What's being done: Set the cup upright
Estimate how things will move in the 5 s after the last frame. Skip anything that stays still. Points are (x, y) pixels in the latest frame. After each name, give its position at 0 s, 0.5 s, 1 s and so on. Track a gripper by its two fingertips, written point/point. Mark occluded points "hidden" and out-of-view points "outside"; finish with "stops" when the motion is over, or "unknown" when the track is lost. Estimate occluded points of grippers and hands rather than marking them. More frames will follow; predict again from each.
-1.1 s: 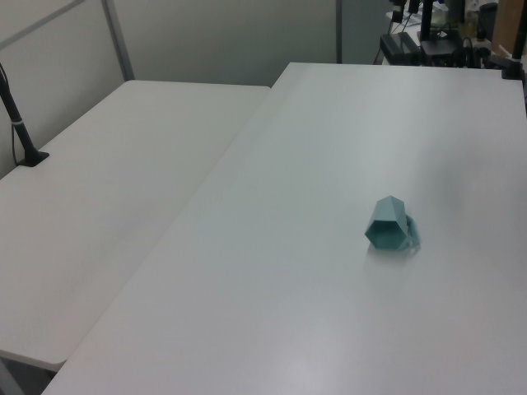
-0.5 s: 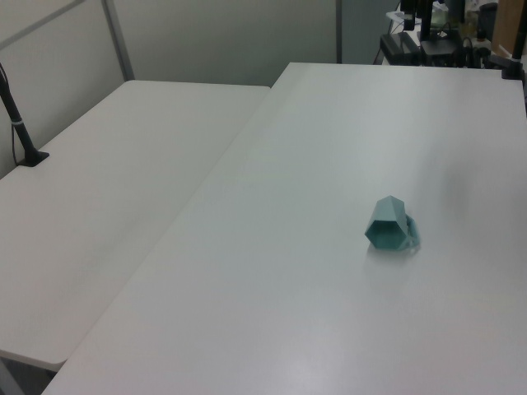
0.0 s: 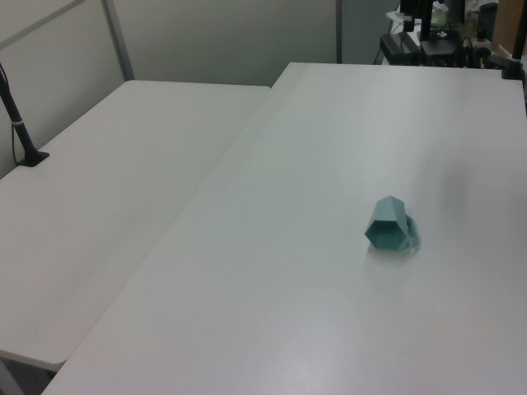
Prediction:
gripper: (429, 13)/(417, 26) (414, 27)/(404, 55) (404, 89)/(400, 130) (402, 156)/(403, 201) (397, 176)/(396, 221) (388, 179)/(382, 223) (388, 201)/(385, 243) (395, 205)/(392, 245) (396, 211)/(395, 236) (391, 210)/(391, 214) (388, 207)/(388, 211)

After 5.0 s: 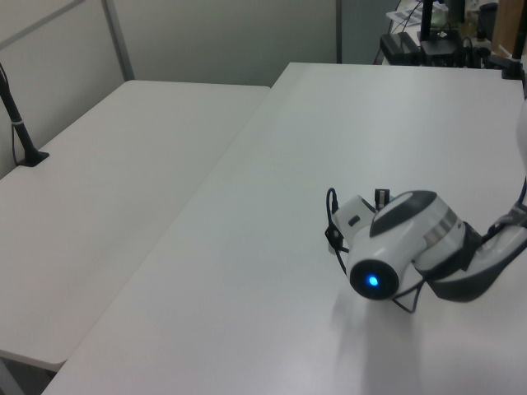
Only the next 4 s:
teal hexagonal cup: (385, 220) (373, 176) (364, 140) (360, 140) (365, 155) (366, 166) stops
gripper: (389, 208)/(389, 212) (382, 162)/(381, 164) (377, 121)/(376, 122) (375, 125)/(374, 126) (383, 145)/(382, 146) (382, 151)/(381, 152) (388, 149)/(375, 157) (386, 113)/(362, 125) (401, 52)/(382, 64)

